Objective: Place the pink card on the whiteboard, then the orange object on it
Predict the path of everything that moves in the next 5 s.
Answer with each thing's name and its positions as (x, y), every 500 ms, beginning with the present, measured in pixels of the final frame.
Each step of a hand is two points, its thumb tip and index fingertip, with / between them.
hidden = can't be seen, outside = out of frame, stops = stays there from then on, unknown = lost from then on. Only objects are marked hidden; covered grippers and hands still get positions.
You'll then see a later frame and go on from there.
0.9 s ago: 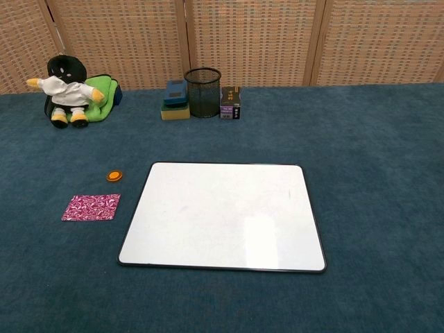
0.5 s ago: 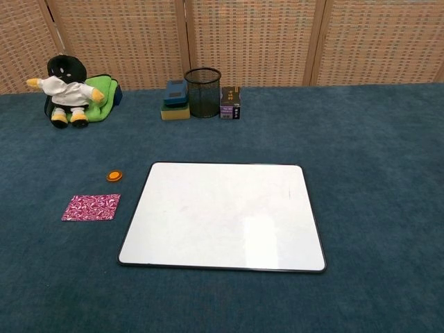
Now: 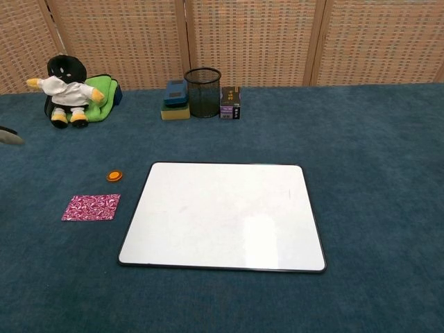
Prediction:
pink patterned card: (91, 207) (91, 207) (91, 207) (91, 207) (91, 209) (94, 191) (127, 184) (186, 195) (198, 204) stops
robot hand: (0, 194)/(24, 143) (46, 209)/(67, 167) (78, 217)/(98, 180) (84, 223)/(101, 189) (85, 224)/(99, 196) (89, 207)/(103, 177) (121, 200)/(135, 170) (178, 211)/(193, 178) (171, 200)/(192, 151) (123, 177)/(141, 142) (99, 173)/(109, 157)

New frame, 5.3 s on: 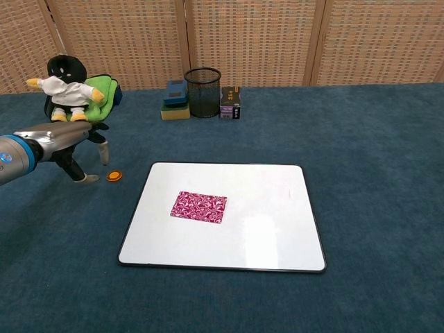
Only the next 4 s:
orange round magnet: (114, 176) (114, 176) (114, 176) (114, 176) (112, 176) (117, 169) (153, 177) (195, 200) (199, 203)
robot hand: (99, 178)/(105, 164) (107, 179)/(113, 166) (112, 181)/(118, 168) (113, 182)/(118, 168) (114, 184)/(118, 171) (118, 177)/(123, 163) (153, 186)/(160, 171) (196, 210)/(202, 194) (196, 214)/(217, 170)

